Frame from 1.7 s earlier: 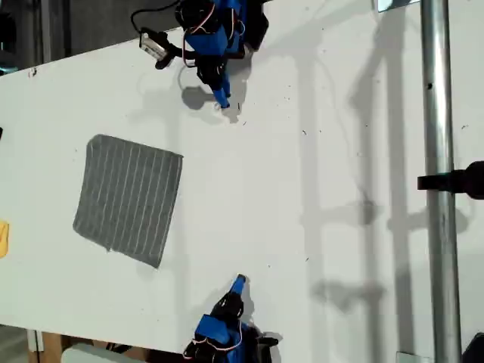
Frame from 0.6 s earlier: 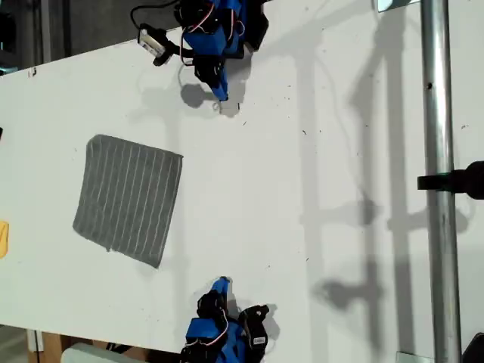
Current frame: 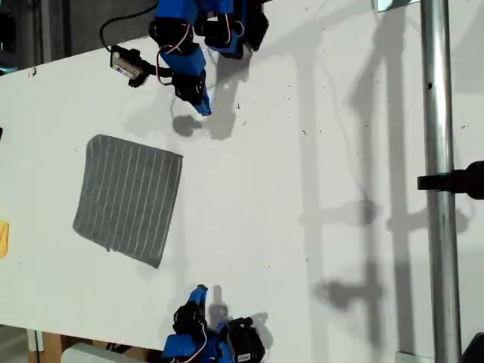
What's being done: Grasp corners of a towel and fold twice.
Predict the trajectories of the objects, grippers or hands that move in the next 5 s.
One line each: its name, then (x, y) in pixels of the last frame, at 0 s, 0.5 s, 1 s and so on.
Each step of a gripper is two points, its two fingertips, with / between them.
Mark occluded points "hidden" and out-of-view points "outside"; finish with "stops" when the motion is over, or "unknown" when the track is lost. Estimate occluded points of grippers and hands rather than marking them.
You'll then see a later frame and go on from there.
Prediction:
gray striped towel: (128, 200) (128, 200) (128, 200) (128, 200) (128, 200) (128, 200) (128, 200) (128, 199) (131, 193) (134, 189) (135, 188)
robot's left gripper: (204, 286)/(204, 286) (172, 287)/(172, 287) (151, 291)/(151, 290) (148, 290)/(148, 290) (148, 290)/(148, 290) (148, 289)/(148, 289) (147, 289)/(147, 289) (150, 289)/(150, 289) (149, 288)/(149, 288) (150, 289)/(150, 289) (154, 274)/(154, 273)
robot's right gripper: (204, 114)/(204, 114) (175, 136)/(175, 136) (151, 148)/(151, 148) (151, 156)/(147, 135) (160, 150)/(154, 127) (168, 153)/(162, 133) (162, 149)/(156, 129) (165, 159)/(160, 141) (174, 145)/(169, 132) (178, 140)/(178, 139) (180, 142)/(179, 141)

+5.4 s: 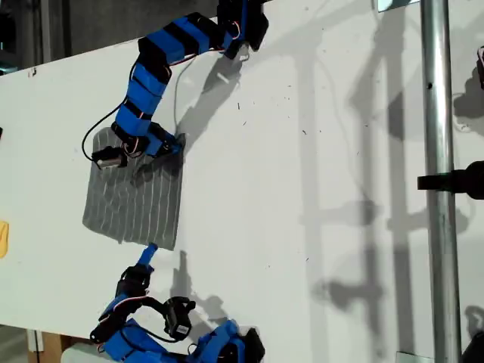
gray striped towel: (135, 188) (136, 187) (137, 186) (142, 186) (159, 187) (176, 189) (190, 189) (201, 189) (209, 189) (200, 189) (194, 189)
robot's left gripper: (148, 263)/(153, 247) (154, 253)/(160, 235) (160, 244)/(166, 226) (166, 243)/(171, 230) (167, 244)/(168, 244) (190, 243)/(190, 243) (251, 257)/(251, 257) (262, 254)/(262, 254) (181, 240)/(182, 239) (160, 241)/(160, 241) (189, 242)/(189, 241)
robot's right gripper: (181, 143)/(180, 143) (182, 143)/(181, 143) (183, 144)/(183, 143) (183, 143)/(183, 143) (183, 145)/(183, 145) (200, 137)/(200, 137) (249, 129)/(249, 129) (265, 133)/(265, 133) (193, 135)/(193, 134) (168, 136)/(168, 135) (197, 133)/(197, 132)

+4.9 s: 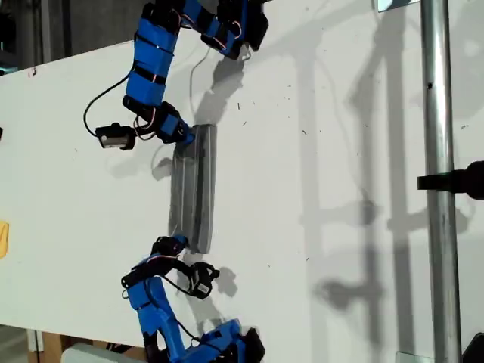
gray striped towel: (193, 189) (196, 189) (197, 193) (197, 193) (197, 193) (197, 193) (196, 193) (199, 179) (208, 148) (213, 149) (213, 154)
robot's left gripper: (183, 242)/(184, 241) (198, 242)/(198, 242) (190, 262)/(194, 246) (194, 280)/(194, 270) (231, 274)/(231, 274) stops
robot's right gripper: (191, 133)/(191, 132) (205, 134)/(205, 133) (197, 118)/(193, 98) (208, 89)/(211, 65) (227, 83)/(233, 56) (209, 113)/(216, 83) (204, 131)/(207, 118) (195, 135)/(195, 135) (209, 86)/(209, 86) (200, 144)/(200, 144) (191, 182)/(189, 165)

